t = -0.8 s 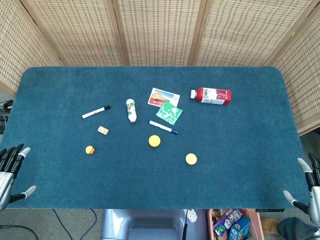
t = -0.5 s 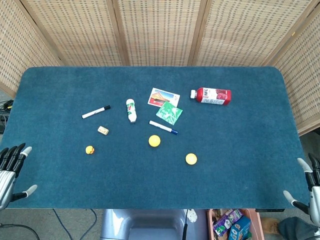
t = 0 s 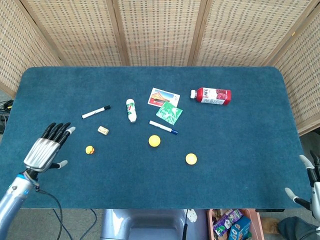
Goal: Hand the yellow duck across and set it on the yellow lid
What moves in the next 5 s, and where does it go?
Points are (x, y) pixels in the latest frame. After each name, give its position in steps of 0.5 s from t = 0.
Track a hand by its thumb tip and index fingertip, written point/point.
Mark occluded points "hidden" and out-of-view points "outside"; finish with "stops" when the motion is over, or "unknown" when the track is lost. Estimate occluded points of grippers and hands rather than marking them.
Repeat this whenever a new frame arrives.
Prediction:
yellow rubber duck: (90, 150) (90, 150) (91, 150) (91, 149) (94, 149) (107, 152) (142, 165) (156, 172) stops
left robot hand: (66, 162)/(74, 128) (83, 153)/(89, 136) (86, 153)/(90, 140) (88, 154)/(92, 143) (91, 154)/(94, 144) (104, 156)/(109, 147) (138, 168)/(145, 160) (151, 176)/(160, 168) (152, 175)/(169, 160) (134, 158)/(154, 130) (70, 139)/(70, 101)
right robot hand: (286, 188)/(301, 156) (290, 186)/(306, 153) (291, 185)/(306, 152) (291, 184)/(307, 151) (292, 184)/(307, 151) (292, 184)/(308, 151) (295, 183)/(312, 151) (298, 182)/(316, 150) (299, 182)/(317, 150) (295, 182)/(311, 150) (277, 179)/(284, 145)

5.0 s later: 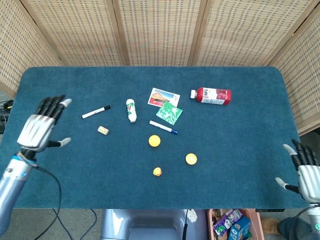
yellow rubber duck: (158, 172) (158, 172) (158, 172) (158, 172) (158, 172) (157, 172) (156, 172) (158, 167) (181, 158) (191, 158) (190, 159)
left robot hand: (70, 139)/(70, 101) (44, 148)/(33, 109) (35, 153)/(21, 113) (36, 154)/(23, 114) (35, 154)/(23, 114) (36, 154)/(24, 114) (37, 154)/(26, 115) (38, 154)/(27, 115) (41, 156)/(32, 117) (42, 157)/(34, 119) (43, 158)/(35, 119)
right robot hand: (277, 179)/(284, 145) (218, 178)/(206, 154) (175, 180)/(159, 164) (160, 178)/(147, 167) (161, 176)/(149, 167) (161, 175)/(151, 168) (160, 175)/(151, 168) (162, 171)/(153, 164) (184, 162)/(177, 155) (194, 163)/(187, 155) (193, 164)/(182, 154)

